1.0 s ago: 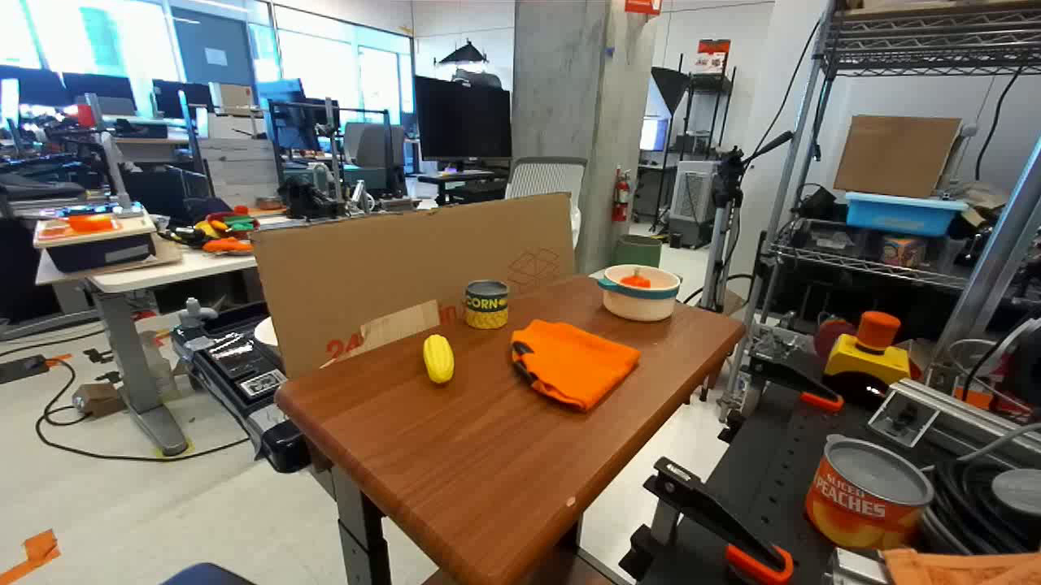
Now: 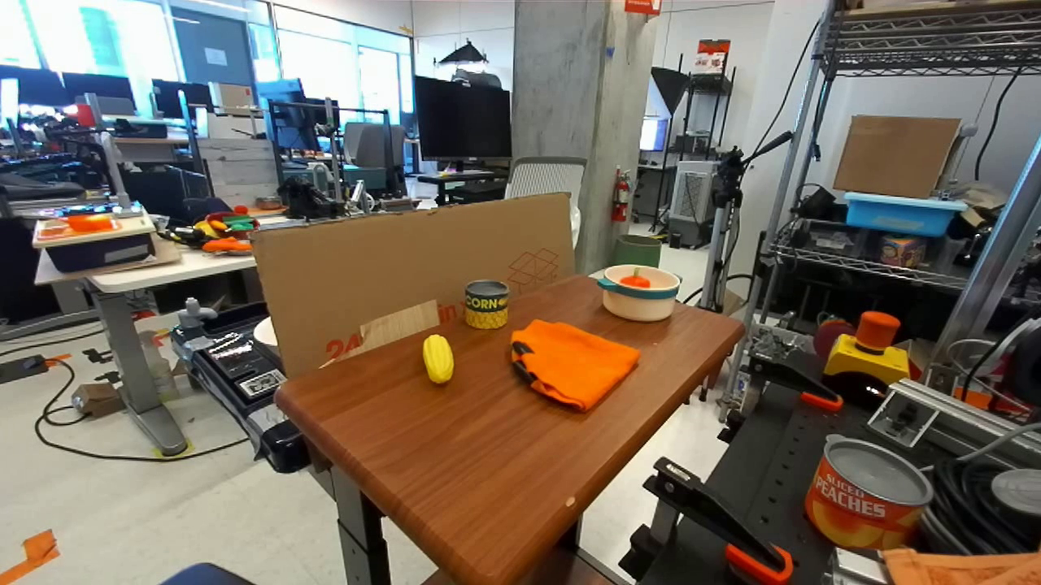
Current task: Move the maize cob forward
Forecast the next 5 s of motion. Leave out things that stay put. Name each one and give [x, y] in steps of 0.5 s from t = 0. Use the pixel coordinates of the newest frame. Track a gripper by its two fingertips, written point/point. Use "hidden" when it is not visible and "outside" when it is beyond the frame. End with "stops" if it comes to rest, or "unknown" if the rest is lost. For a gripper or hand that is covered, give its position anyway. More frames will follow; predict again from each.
yellow toy corn cob: [438, 359] [438, 359] [438, 359] [438, 359] [438, 359] [437, 359] [426, 365] [415, 370] [438, 383] [508, 407] [515, 420]
black robot gripper: outside [407, 98]/[519, 123] [381, 198]/[482, 206] [382, 261]/[474, 260] [388, 316]/[471, 309] [394, 368]/[468, 355] [392, 378]/[455, 364] [391, 387]/[442, 373] [422, 403]/[463, 386] [492, 424]/[528, 400] [452, 395]/[520, 358]

